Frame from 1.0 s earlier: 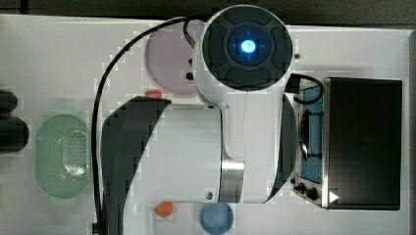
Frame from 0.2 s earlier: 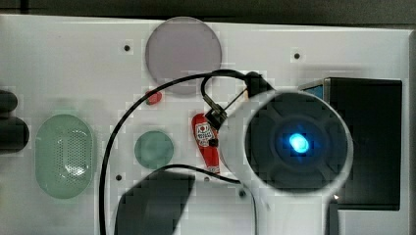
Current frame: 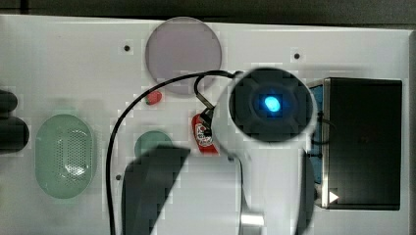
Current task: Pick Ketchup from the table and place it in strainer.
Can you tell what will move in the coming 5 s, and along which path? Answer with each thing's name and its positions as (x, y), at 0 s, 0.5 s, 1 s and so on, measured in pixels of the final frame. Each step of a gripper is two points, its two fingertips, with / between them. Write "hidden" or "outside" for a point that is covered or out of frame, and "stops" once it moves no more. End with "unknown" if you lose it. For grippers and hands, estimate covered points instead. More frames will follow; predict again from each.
red ketchup bottle: (207, 142) hidden (207, 142) (207, 142) hidden hidden hidden hidden (107, 150) hidden hidden
gripper: (248, 158)/(215, 129) (232, 149)/(200, 138) (227, 134)/(196, 132) (223, 139)/(196, 140) (222, 141)/(196, 144) (217, 137)/(199, 139) (222, 138)/(199, 140) (176, 117)/(148, 121) (99, 144)/(73, 147) (71, 157)/(46, 157) (82, 158)/(52, 153)

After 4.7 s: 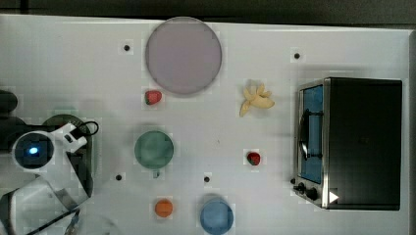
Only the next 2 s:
gripper: (77, 158)/(46, 155) (79, 156)/(47, 150) (66, 159)/(23, 147) (114, 144)/(72, 120) (238, 131)/(211, 94)

